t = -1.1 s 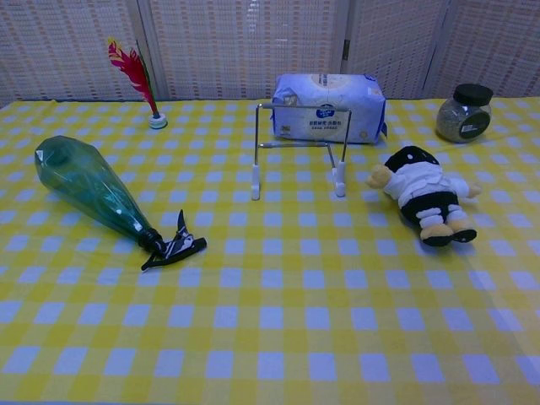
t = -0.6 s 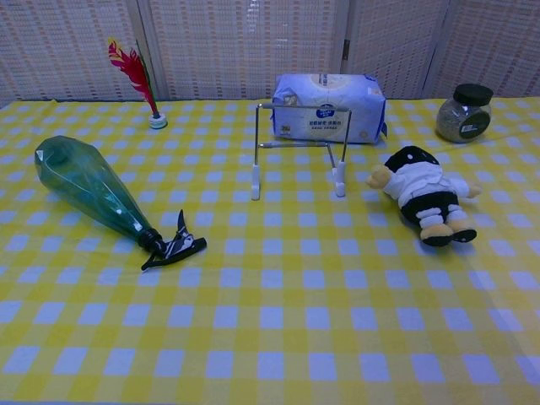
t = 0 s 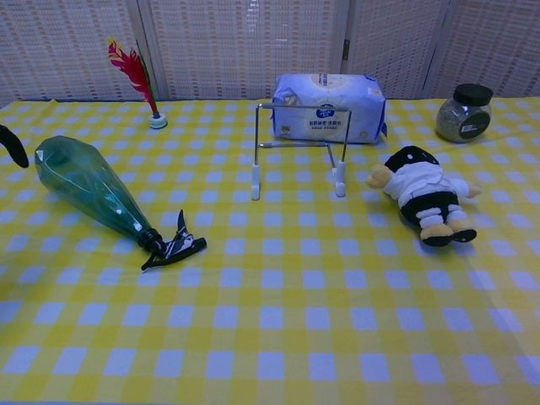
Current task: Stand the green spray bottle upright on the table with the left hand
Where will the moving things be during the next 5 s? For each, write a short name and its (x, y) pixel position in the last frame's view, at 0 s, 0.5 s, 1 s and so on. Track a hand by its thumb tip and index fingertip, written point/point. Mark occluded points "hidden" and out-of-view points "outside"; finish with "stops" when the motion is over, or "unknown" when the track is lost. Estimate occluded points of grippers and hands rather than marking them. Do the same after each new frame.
green spray bottle: (105, 196) (105, 196) (105, 196) (105, 196) (102, 192) (98, 186) (105, 175) (107, 147) (87, 114) (61, 87) (58, 105)
left robot hand: (0, 218)/(25, 166) (97, 217)/(132, 169) (129, 233)/(162, 191) (137, 246)/(166, 213) (140, 235)/(162, 208) (145, 223)/(158, 205) (147, 199)/(157, 180) (137, 148)/(142, 123) (91, 83)/(91, 59) (31, 21)/(29, 4) (22, 39)/(18, 19)

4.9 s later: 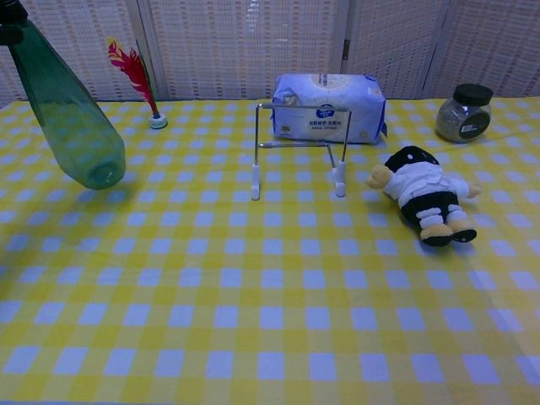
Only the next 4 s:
green spray bottle: (62, 101) (40, 120) (57, 125) (55, 123) (51, 119) stops
left robot hand: (23, 35)/(19, 15) (19, 56)/(15, 36) (19, 65)/(13, 44) (12, 59)/(8, 40) (4, 53)/(2, 35) (9, 56)/(3, 36) outside outside outside

